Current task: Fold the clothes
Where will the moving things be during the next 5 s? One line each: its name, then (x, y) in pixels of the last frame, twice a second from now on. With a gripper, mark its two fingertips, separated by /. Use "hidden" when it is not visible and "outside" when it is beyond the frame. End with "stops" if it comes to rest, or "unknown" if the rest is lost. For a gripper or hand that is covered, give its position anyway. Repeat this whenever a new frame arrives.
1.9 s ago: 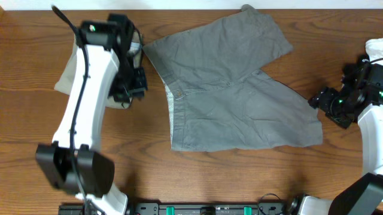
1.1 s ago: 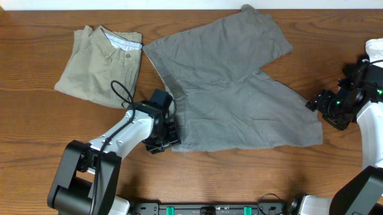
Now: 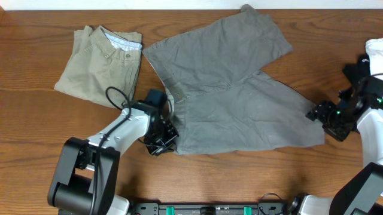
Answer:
gray shorts: (231, 89) (226, 88) (228, 88) (230, 88) (245, 97) (259, 106) (259, 106) (259, 106) (261, 106) (252, 104) (247, 107)
robot's left gripper: (175, 149)/(175, 149) (168, 143)/(169, 143) (168, 142)/(169, 142) (161, 145)/(161, 145) (155, 163)/(158, 163) (195, 153)/(200, 151) (205, 170)/(216, 166) (213, 170)/(223, 164) (221, 169)/(221, 169) (198, 157)/(198, 157) (166, 157)/(167, 157)
robot's right gripper: (308, 116)/(325, 129) (306, 139)/(318, 152) (306, 141)/(307, 141) (327, 127)/(327, 127) (361, 120)/(361, 120) (359, 120)/(359, 120) (360, 118)/(360, 118) (358, 117)/(358, 117) (358, 117)/(358, 117) (357, 118)/(357, 118) (354, 101)/(354, 101)

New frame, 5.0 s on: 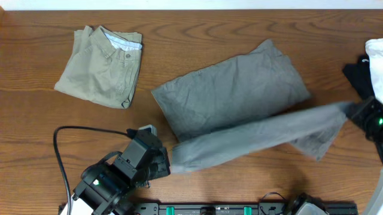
robot's left gripper: (166, 157)/(167, 157) (178, 130)/(180, 130) (198, 152)/(209, 150) (209, 149)/(216, 147) (210, 149)/(210, 149) (185, 134)/(187, 133) (202, 156)/(215, 156) (204, 155)/(218, 156) (210, 157)/(222, 157) (214, 174)/(228, 175) (213, 154)/(225, 153)
robot's right gripper: (354, 101)/(354, 101) (317, 65)/(317, 65) (315, 68)/(315, 68) (315, 69)/(315, 69) (315, 69)/(315, 69) (315, 81)/(315, 81) (329, 97)/(329, 97) (338, 94)/(338, 94) (335, 91)/(335, 91) (329, 90)/(329, 90) (327, 91)/(327, 91)

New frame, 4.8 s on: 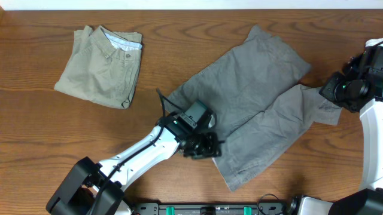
gray shorts: (252, 106) (247, 97) (242, 89) (239, 84) (240, 84) (241, 84) (241, 84) (241, 83) (244, 93) (248, 103) (241, 96)
robot's left gripper: (214, 153)/(223, 153) (213, 151)/(214, 151) (184, 111)/(184, 111) (178, 135)/(190, 130) (182, 146)/(190, 145) (187, 141)/(188, 141) (174, 139)/(190, 135) (195, 150)/(197, 149) (191, 146)/(191, 146) (175, 160)/(176, 160) (167, 133)/(168, 133)
robot's right gripper: (328, 91)/(328, 91) (327, 91)/(327, 91) (327, 90)/(327, 90) (327, 90)/(327, 90) (327, 89)/(327, 89) (327, 89)/(327, 89) (328, 89)/(328, 89) (328, 89)/(328, 89) (335, 89)/(335, 89) (361, 95)/(361, 95) (334, 42)/(334, 42)

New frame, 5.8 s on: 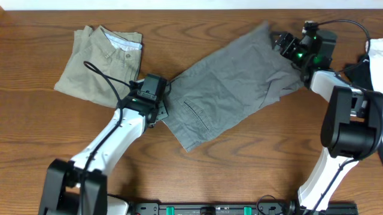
gray shorts: (231, 84) (231, 84) (231, 84) (233, 85) (234, 86) (236, 87) (236, 89) (237, 89) (242, 90) (222, 89) (186, 87)
robot's left gripper: (140, 114)/(158, 108) (155, 117)/(176, 112) (168, 130)/(183, 119) (182, 124)/(183, 123) (161, 102)/(162, 102) (161, 94)/(162, 94) (150, 103)/(172, 94) (153, 103)/(171, 92) (171, 101)/(181, 97) (159, 108)/(159, 107) (153, 67)/(153, 67)
robot's right gripper: (273, 35)/(288, 44) (284, 63)/(307, 73) (282, 75)/(303, 84) (284, 76)/(296, 80) (274, 63)/(274, 63) (274, 101)/(274, 101) (291, 97)/(291, 97) (284, 89)/(284, 89) (273, 97)/(273, 97) (273, 99)/(273, 99) (273, 102)/(273, 102)

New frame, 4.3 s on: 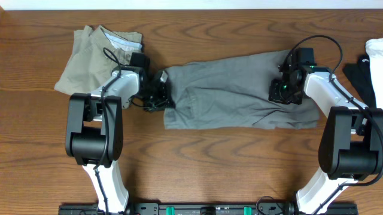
gray shorts: (241, 91) (195, 86) (188, 92) (189, 93) (190, 92) (191, 91) (191, 91) (191, 91) (211, 92) (221, 93) (224, 92)
robot's left gripper: (173, 107)/(173, 107) (140, 72)/(141, 72) (185, 74)/(186, 74) (169, 83)/(194, 90) (152, 84)/(176, 84) (147, 110)/(171, 102) (142, 107)/(167, 97) (152, 121)/(175, 108) (168, 127)/(186, 110) (190, 113)/(207, 102) (206, 107)/(207, 106)
robot's right gripper: (273, 98)/(273, 98) (273, 100)/(273, 100) (273, 104)/(273, 104) (272, 104)/(274, 104) (271, 104)/(273, 104) (255, 94)/(255, 94) (212, 72)/(212, 72) (217, 76)/(217, 76) (248, 95)/(248, 95) (248, 97)/(248, 97) (249, 98)/(249, 98)

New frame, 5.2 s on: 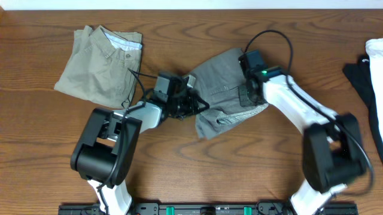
gray shorts: (226, 92) (185, 78) (144, 63) (118, 57) (113, 61) (109, 62) (106, 63) stops
robot's left gripper: (207, 104)/(208, 104) (143, 20)/(143, 20) (113, 74)/(114, 73) (101, 34)/(101, 34) (92, 77)/(98, 71) (92, 87)/(103, 69) (103, 71)/(130, 74) (122, 67)/(157, 78) stops
robot's right gripper: (253, 97)/(253, 97) (274, 76)/(274, 76) (275, 81)/(275, 81) (276, 83)/(276, 83) (277, 89)/(277, 89) (273, 85)/(273, 85) (283, 66)/(293, 66) (282, 82)/(317, 85) (265, 93)/(296, 91) (269, 112)/(305, 93) (260, 138)/(292, 122)

